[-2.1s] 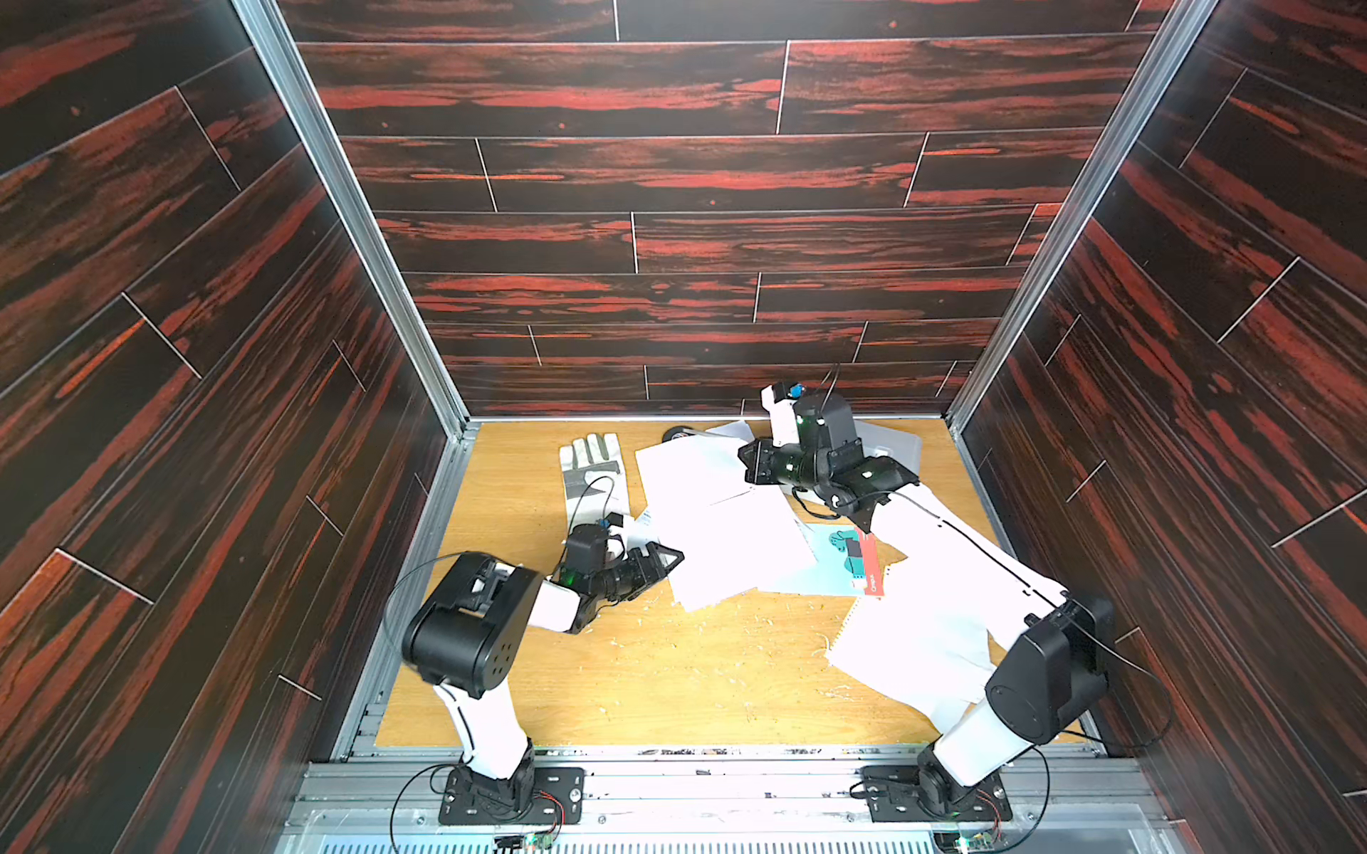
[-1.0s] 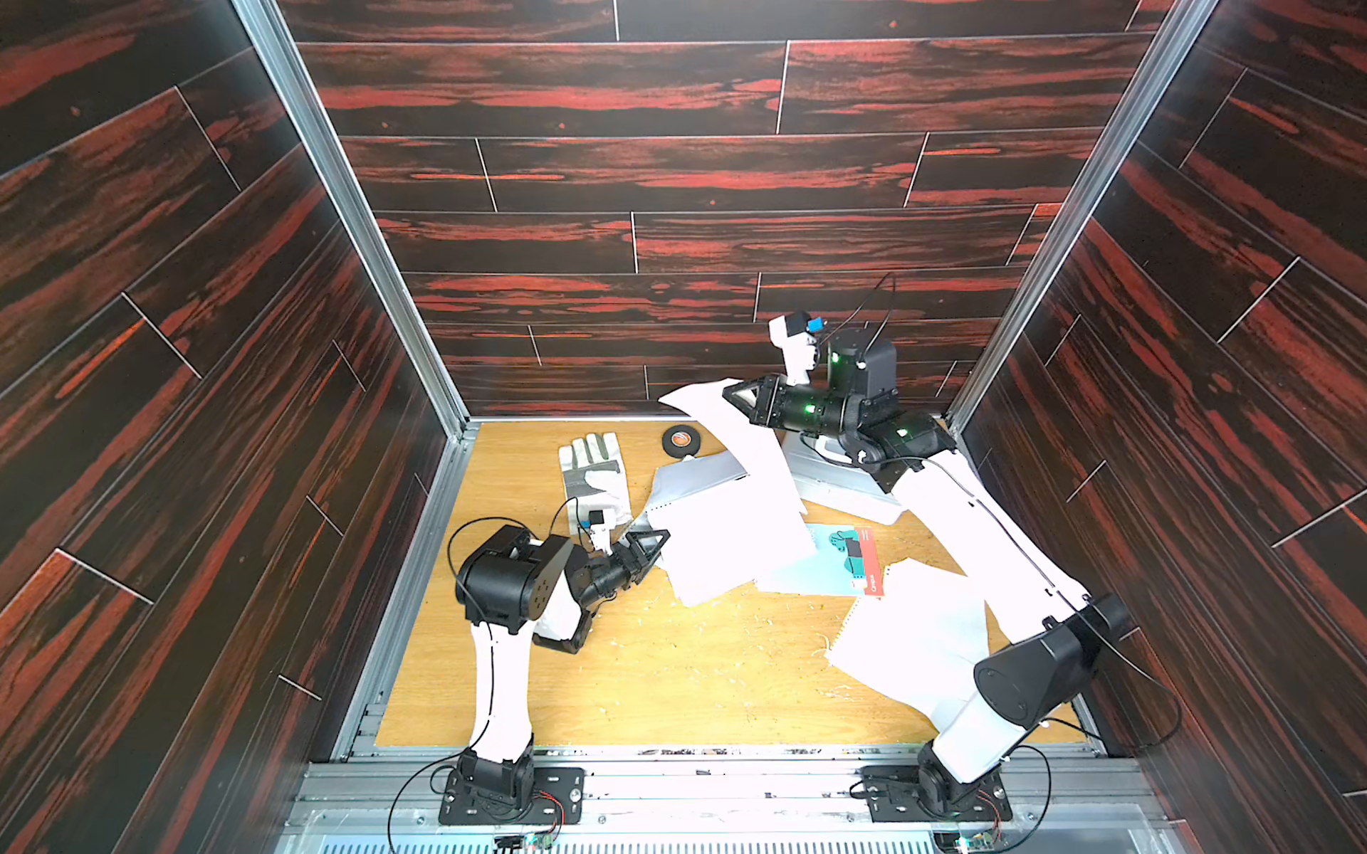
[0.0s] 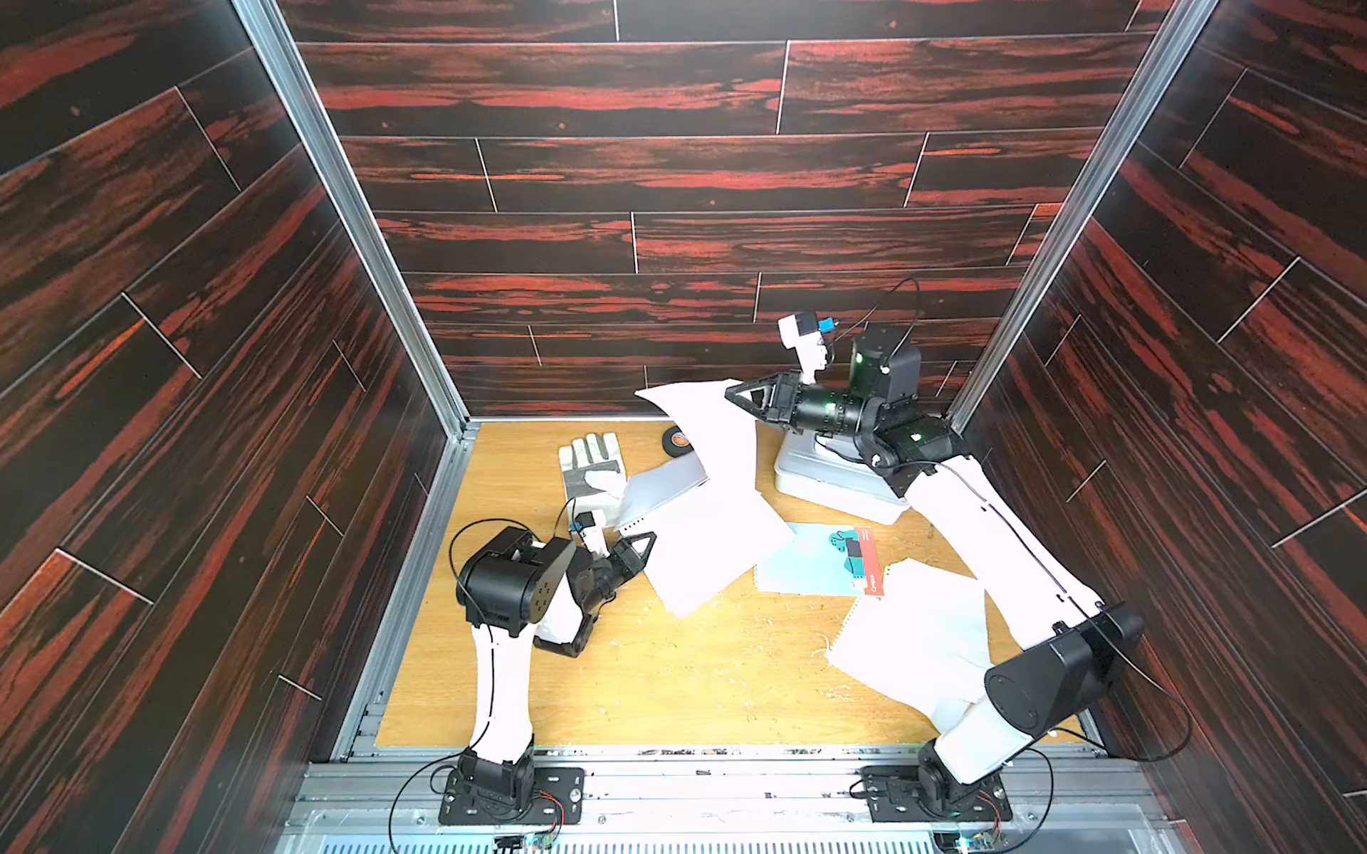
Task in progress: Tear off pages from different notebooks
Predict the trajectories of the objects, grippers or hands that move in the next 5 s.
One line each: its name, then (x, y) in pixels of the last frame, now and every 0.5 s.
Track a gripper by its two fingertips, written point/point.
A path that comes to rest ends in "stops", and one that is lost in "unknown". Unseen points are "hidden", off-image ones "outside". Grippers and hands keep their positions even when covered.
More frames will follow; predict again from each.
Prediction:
large spiral notebook: (701, 529) (677, 541) (650, 548) (643, 544) (645, 537) (643, 536) (651, 526) (656, 522) (659, 521) (663, 516) (678, 498)
white notebook page: (715, 433) (730, 450) (771, 463) (849, 497) (910, 614) (918, 630) stops
white and grey work glove: (596, 480) (576, 479) (540, 483) stops
left gripper: (656, 534)/(652, 544) (633, 557)/(633, 570) (604, 562)/(612, 581) (610, 565)/(616, 585) (630, 569)/(628, 589) (639, 574)/(639, 594) (652, 572)/(657, 588) (657, 567)/(667, 582) (659, 564)/(669, 579) (655, 562)/(666, 581) (628, 563)/(642, 600)
right gripper: (724, 389)/(726, 395) (755, 413)/(757, 419) (799, 435)/(801, 441) (820, 446)/(823, 454) (777, 505)/(783, 515) (752, 532)/(756, 542) (724, 573)/(730, 582) (736, 587)/(749, 602) (733, 581)/(749, 602) (723, 562)/(737, 585) (714, 531)/(725, 541)

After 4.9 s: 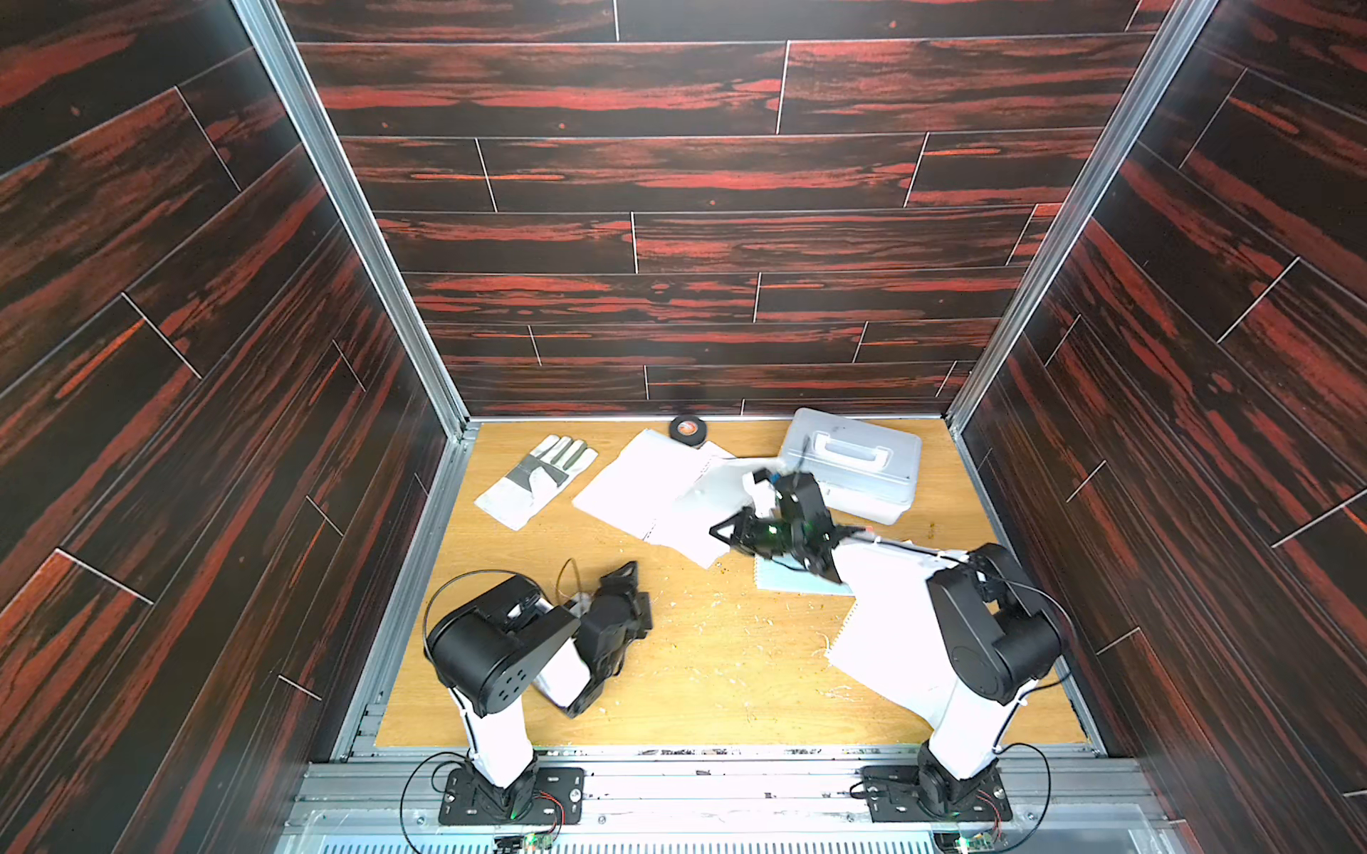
large spiral notebook: (675, 497) (688, 500) (720, 567) (721, 591) stops
left gripper: (634, 562)/(647, 600) (604, 568)/(622, 602) (608, 568)/(622, 604) (600, 568)/(612, 601) (568, 568)/(593, 590) (521, 569)/(570, 573) (475, 570)/(547, 556) (469, 568)/(545, 547) (476, 557)/(549, 535) stops
right gripper: (709, 529)/(720, 540) (735, 538)/(745, 547) (731, 495)/(738, 504) (692, 551)/(697, 562) (700, 579)/(705, 593) (745, 573)/(750, 588) (790, 567)/(796, 584) (801, 570)/(807, 587) stops

